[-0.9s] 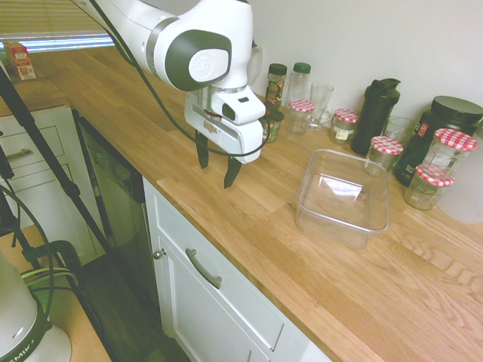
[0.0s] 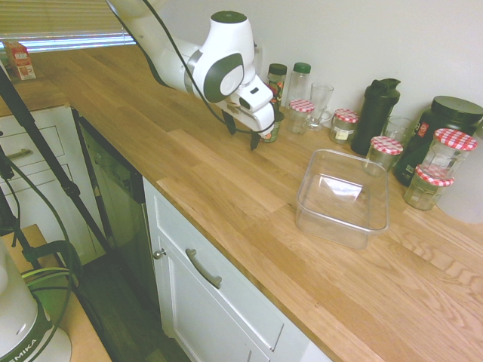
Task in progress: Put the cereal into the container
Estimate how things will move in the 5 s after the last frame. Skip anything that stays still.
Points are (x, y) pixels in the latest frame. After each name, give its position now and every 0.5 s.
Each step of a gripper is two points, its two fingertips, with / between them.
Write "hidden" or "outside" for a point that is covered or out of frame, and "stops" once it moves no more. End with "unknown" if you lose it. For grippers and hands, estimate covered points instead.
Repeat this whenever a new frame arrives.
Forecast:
green oatmeal cup: (269, 125) (267, 125) (267, 123) (271, 120) (292, 108) (314, 105) (343, 141) (347, 170) (342, 181) stops
gripper: (253, 148)/(234, 133) (271, 134)/(251, 124) (275, 132)/(255, 123) (274, 131)/(257, 123) (281, 113)/(266, 106) (329, 110)/(311, 101) (358, 152)/(339, 139) (349, 188)/(333, 172) (346, 192)/(330, 176) (347, 193)/(331, 178) (337, 197)/(322, 177)

